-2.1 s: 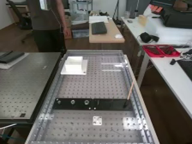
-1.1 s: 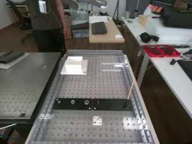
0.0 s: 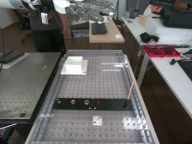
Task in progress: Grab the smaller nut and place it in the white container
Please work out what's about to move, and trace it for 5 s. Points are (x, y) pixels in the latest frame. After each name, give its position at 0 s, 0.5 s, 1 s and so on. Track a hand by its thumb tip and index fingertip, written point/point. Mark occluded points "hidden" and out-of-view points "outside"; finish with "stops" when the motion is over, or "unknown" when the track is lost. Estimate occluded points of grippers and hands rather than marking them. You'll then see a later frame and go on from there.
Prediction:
five-fingered robot hand: (76, 20)/(97, 14) (70, 41)/(91, 34) (61, 64)/(80, 55) (54, 78)/(70, 68) (51, 87)/(66, 80) (52, 92)/(66, 86) (53, 97)/(65, 92) (54, 98)/(64, 94) (55, 100)/(64, 96) (56, 102)/(63, 99) (57, 102)/(62, 100)
human hand in black glove on the left: outside outside outside (30, 17)/(36, 18) (29, 23)/(35, 24) (30, 25)/(37, 27) (31, 28)/(38, 29) (31, 28)/(37, 30) (32, 29)/(38, 31) (33, 31)/(39, 32) (34, 31)/(40, 33)
bare human hand on the right: (64, 32)/(66, 35) outside outside (50, 35)/(53, 38) (49, 36)/(51, 38) stops

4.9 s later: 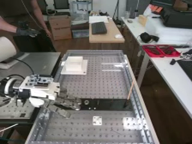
five-fingered robot hand: (57, 102)/(62, 100) (58, 102)/(62, 100) (58, 103)/(62, 101) (58, 103)/(61, 101) (58, 103)/(61, 101) (58, 103)/(61, 101) (58, 103)/(61, 101) (58, 101)/(62, 99) (60, 98)/(63, 96) (65, 76)/(69, 75) (70, 61)/(73, 60)
human hand in black glove on the left: (34, 31)/(40, 33) (34, 31)/(40, 33) (34, 31)/(40, 33) (34, 32)/(40, 33) (35, 32)/(40, 34) (35, 32)/(40, 34) (35, 32)/(40, 34) (35, 30)/(40, 31) (35, 26)/(40, 28) (40, 18)/(47, 19) outside

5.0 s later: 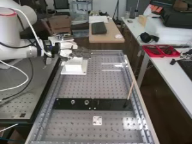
five-fingered robot hand: (70, 61)/(73, 60) (73, 61)/(76, 61) (74, 61)/(81, 60) (77, 49)/(90, 43) (82, 37)/(101, 28) (85, 34)/(107, 25) (85, 34)/(107, 25) (83, 38)/(103, 31) (81, 37)/(102, 28) (79, 35)/(100, 26) (77, 34)/(100, 24)

